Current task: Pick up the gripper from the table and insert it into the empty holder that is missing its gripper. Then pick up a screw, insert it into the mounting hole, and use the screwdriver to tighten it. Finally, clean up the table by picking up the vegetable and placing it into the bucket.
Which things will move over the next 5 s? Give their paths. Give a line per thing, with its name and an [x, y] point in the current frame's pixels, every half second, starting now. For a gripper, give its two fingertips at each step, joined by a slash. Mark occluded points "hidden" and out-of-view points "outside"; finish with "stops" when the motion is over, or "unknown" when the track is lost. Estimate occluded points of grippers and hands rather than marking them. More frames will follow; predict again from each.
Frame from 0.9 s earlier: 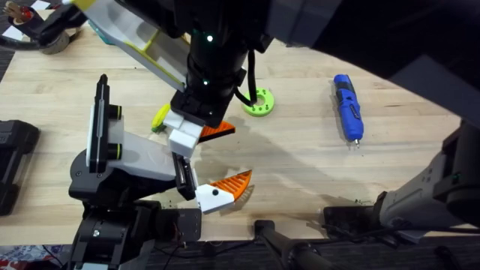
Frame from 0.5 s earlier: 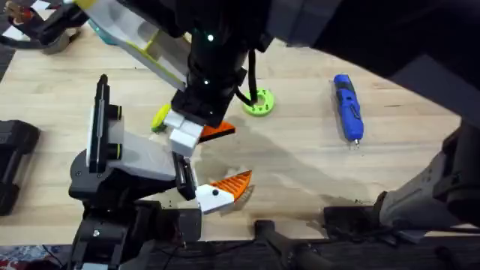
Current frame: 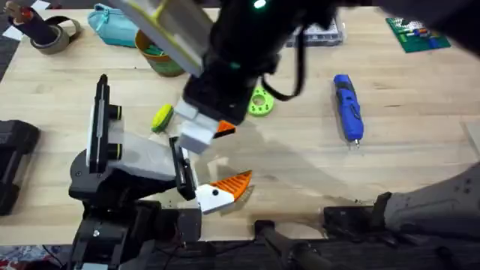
right gripper: [203, 144]/[226, 90] [203, 145]/[224, 100] [201, 143]/[220, 108] [201, 139]/[215, 111] [202, 135]/[212, 115] [203, 130]/[209, 120] [203, 127]/[207, 121] stops

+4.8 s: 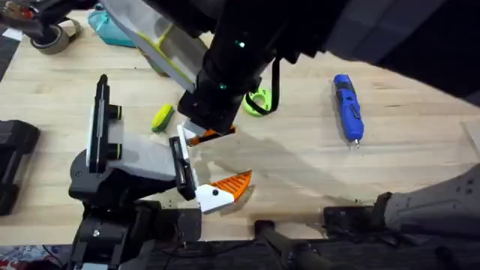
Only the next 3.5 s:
right gripper: [202, 126]/[204, 122] [202, 126]/[204, 122] [201, 127]/[203, 123] [199, 129]/[202, 124] [197, 138]/[207, 117] [194, 149]/[213, 107] [195, 151]/[217, 102] [218, 155]/[245, 94]

